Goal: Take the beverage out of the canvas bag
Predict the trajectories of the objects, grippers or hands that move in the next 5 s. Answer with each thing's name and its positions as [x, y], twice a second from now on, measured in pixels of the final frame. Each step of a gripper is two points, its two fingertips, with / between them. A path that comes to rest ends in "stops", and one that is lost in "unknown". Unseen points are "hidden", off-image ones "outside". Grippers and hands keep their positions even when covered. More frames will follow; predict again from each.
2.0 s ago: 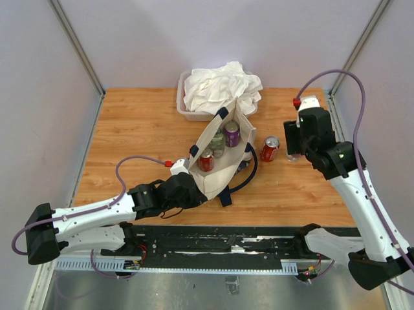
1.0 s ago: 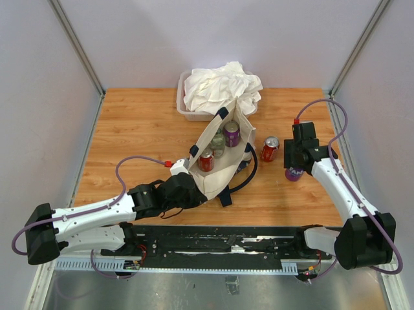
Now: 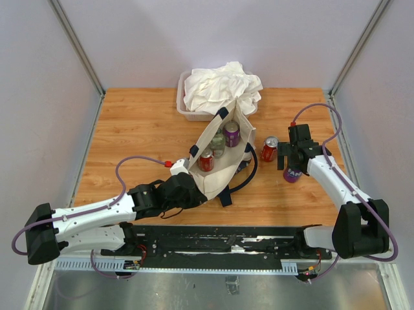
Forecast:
clear glass bottle: [217, 143] [217, 143] [217, 143] [217, 143] [217, 143] [217, 143] [217, 143] [219, 140] [224, 130] [260, 117] [279, 163]
robot's right gripper: [284, 167]/[308, 167] [288, 147]/[312, 148] [252, 131]/[264, 126] [227, 136]/[230, 134] [215, 137]/[226, 129] [213, 138]/[225, 131] [212, 134]/[219, 131] [214, 133]/[218, 130] [216, 120]/[221, 117] [252, 105]/[259, 101] [279, 147]/[286, 144]

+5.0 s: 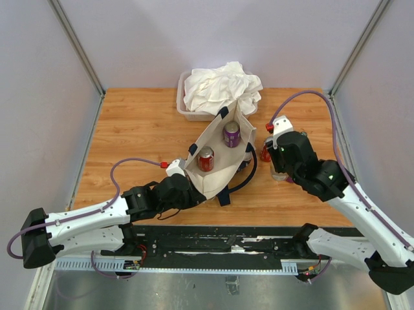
clear glass bottle: [280, 166] [275, 170] [269, 170] stops
robot's left gripper: [204, 198]/[205, 198] [204, 198]/[205, 198] [204, 198]/[205, 198] [204, 198]/[205, 198] [205, 198]/[205, 198] [205, 199]/[205, 199] [206, 199]/[206, 199] [200, 195]/[217, 192] [198, 191]/[213, 188] [192, 186]/[209, 182] [182, 179]/[200, 173]
robot's right gripper: [275, 154]/[282, 152] [273, 160]/[279, 158] [268, 158]/[274, 157] [261, 157]/[282, 154] [255, 118]/[275, 112] [226, 125]/[240, 118] [219, 134]/[232, 127] [220, 137]/[237, 128] [222, 140]/[241, 132] [223, 140]/[243, 133] [224, 141]/[244, 135]

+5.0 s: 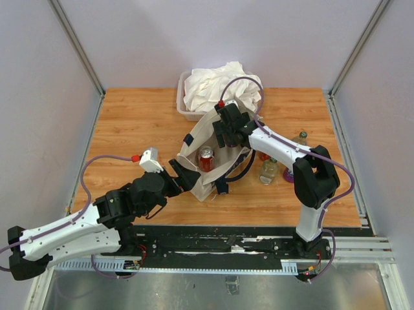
purple soda can: [232, 134] [232, 134] hidden [236, 131] [236, 131] [236, 132] [236, 132] [237, 133] [236, 128] [240, 121] [292, 166]
robot's left gripper: [181, 179]/[199, 172] [191, 175]/[197, 174] [199, 180]/[199, 180] [202, 182]/[202, 182] [201, 181]/[201, 181] [203, 182]/[203, 182] [203, 182]/[203, 182] [203, 183]/[203, 183] [201, 185]/[201, 185] [199, 185]/[199, 185] [197, 185]/[197, 185]
robot's right gripper: [224, 141]/[244, 135] [225, 142]/[245, 135] [226, 140]/[247, 135] [229, 129]/[250, 126] [227, 125]/[248, 125] [232, 125]/[248, 125] [230, 128]/[247, 128] [232, 131]/[246, 130] [230, 126]/[245, 123] [236, 119]/[253, 113] [282, 156]/[302, 153]

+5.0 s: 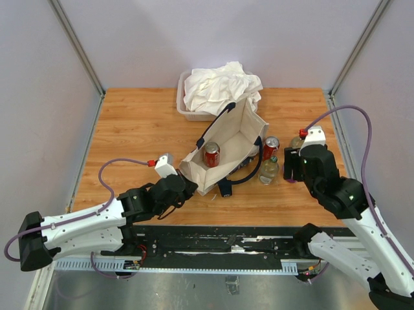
purple soda can: [295, 169] [291, 190] [278, 189] [267, 190] [259, 188] [254, 187] stops
robot's left gripper: [196, 184]/[196, 184] [194, 184]/[194, 184] [193, 184]/[193, 184] [192, 184]/[192, 184] [190, 184]/[190, 184] [190, 183]/[190, 183] [190, 183]/[190, 183] [189, 184]/[192, 183] [190, 179]/[196, 178] [195, 175]/[196, 175] [199, 176]/[199, 176]
robot's right gripper: [287, 162]/[307, 160] [284, 188]/[302, 188] [272, 185]/[289, 185] [262, 186]/[278, 186] [248, 186]/[264, 182] [243, 183]/[265, 177] [236, 162]/[255, 155] [212, 157]/[233, 144] [204, 152]/[224, 141] [202, 156]/[221, 145] [203, 155]/[216, 148]

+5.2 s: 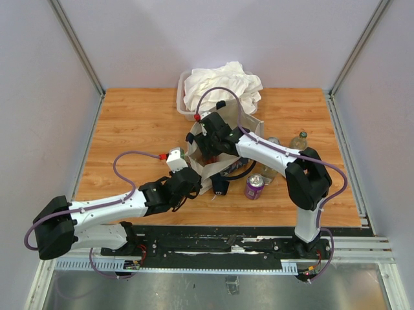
canvas tote bag: [224, 147] [220, 141] [217, 135] [220, 133] [219, 134] [219, 134] [219, 134] [219, 134] [209, 136] [200, 138] [199, 138]
red cola can: [210, 154] [215, 154] [219, 159] [226, 179] [226, 185] stops
robot's left gripper: [200, 176]/[200, 176] [195, 170]/[195, 170] [186, 155]/[186, 155] [177, 152]/[182, 150] [168, 155]/[178, 150] [164, 157]/[183, 148] [168, 151]/[188, 143] [173, 148]/[180, 145] [174, 144]/[174, 144] [151, 155]/[169, 143] [138, 158]/[157, 145]
robot's right gripper: [205, 155]/[217, 147] [208, 128]/[223, 119] [214, 154]/[227, 141] [221, 180]/[234, 168] [219, 184]/[232, 175] [219, 187]/[232, 178] [219, 189]/[238, 177] [230, 166]/[252, 155] [275, 152]/[301, 151] [281, 155]/[310, 155] [287, 153]/[316, 153]

